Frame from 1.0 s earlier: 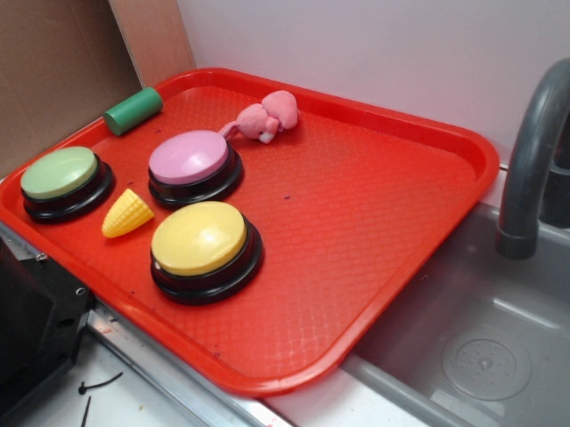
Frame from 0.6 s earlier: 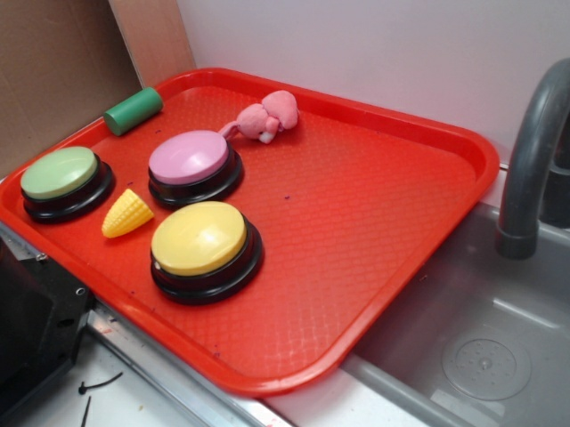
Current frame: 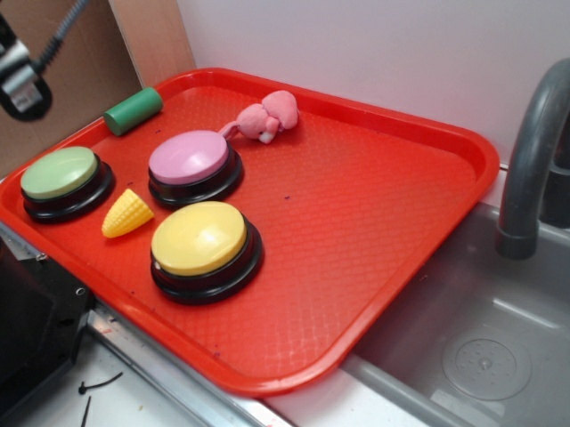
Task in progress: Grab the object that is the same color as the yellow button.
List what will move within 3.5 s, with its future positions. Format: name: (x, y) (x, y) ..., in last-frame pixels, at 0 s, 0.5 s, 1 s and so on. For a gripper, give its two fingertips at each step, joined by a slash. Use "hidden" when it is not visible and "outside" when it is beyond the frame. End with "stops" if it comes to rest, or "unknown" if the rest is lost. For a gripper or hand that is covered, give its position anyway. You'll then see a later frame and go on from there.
yellow toy corn: (127, 213) (127, 213) (127, 213) (127, 213) (127, 212) (126, 207) (117, 181) (136, 109)
robot's right gripper: (16, 72)/(47, 102) (67, 128)/(90, 162) (107, 159)/(128, 196) (129, 181)/(147, 220) (134, 187)/(148, 229) (143, 200)/(152, 232) (137, 191)/(144, 218) (147, 118)/(170, 127)

